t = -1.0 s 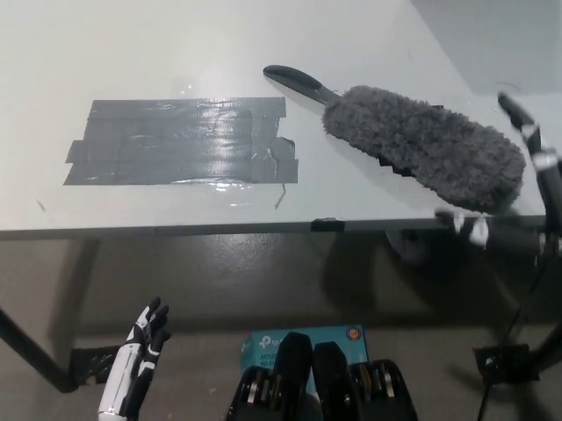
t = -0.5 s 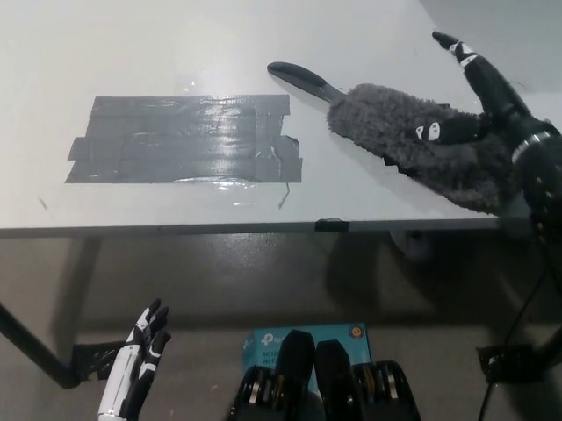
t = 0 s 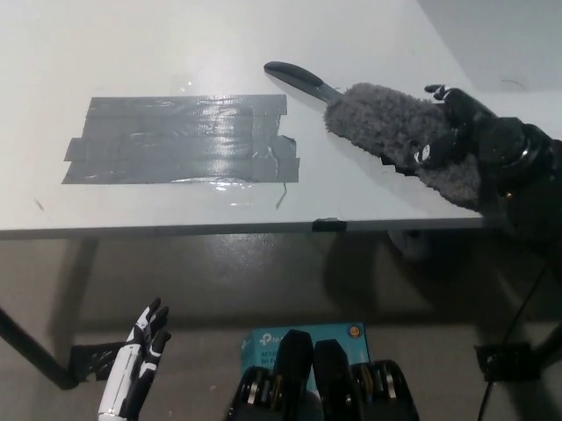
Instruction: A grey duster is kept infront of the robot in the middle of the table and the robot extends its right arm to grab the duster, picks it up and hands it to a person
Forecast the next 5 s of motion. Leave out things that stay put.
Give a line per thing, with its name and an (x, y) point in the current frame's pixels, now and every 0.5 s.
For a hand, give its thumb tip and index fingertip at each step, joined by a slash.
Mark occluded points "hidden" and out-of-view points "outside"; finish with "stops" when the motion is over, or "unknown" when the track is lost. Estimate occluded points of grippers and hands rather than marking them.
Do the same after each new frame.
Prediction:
grey fluffy duster: (405, 138) (401, 137) (401, 135) (388, 146) (380, 156) (364, 161) (354, 168) (354, 167) (360, 153) (360, 118) (345, 58)
right robot hand: (414, 160)/(426, 89) (401, 174)/(421, 106) (413, 166)/(420, 113) (415, 175)/(418, 125) (393, 183)/(407, 146) (372, 189)/(392, 163) (358, 197)/(380, 178) (353, 192)/(374, 182) (356, 175)/(377, 171) (374, 155)/(381, 155) (408, 135)/(379, 140)
human hand: outside outside outside outside outside outside outside outside (353, 34)/(315, 52) (354, 42)/(330, 56) outside

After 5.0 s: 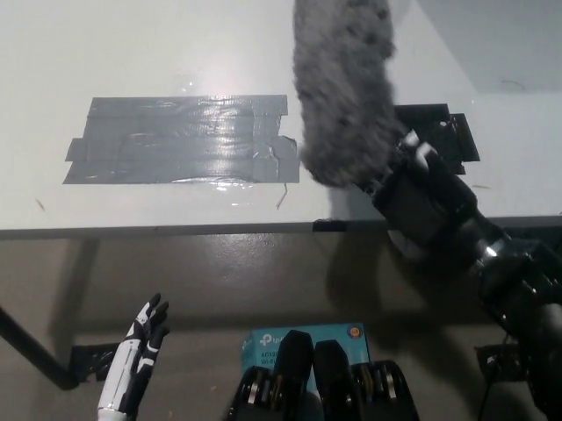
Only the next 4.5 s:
right robot hand: (410, 133)/(379, 139) (422, 171)/(390, 171) (416, 284)/(409, 250) (395, 325)/(416, 271) (386, 330)/(414, 269) (382, 331)/(413, 267) (382, 331)/(413, 266) (382, 329)/(412, 265) (388, 326)/(411, 264) (401, 320)/(408, 262)

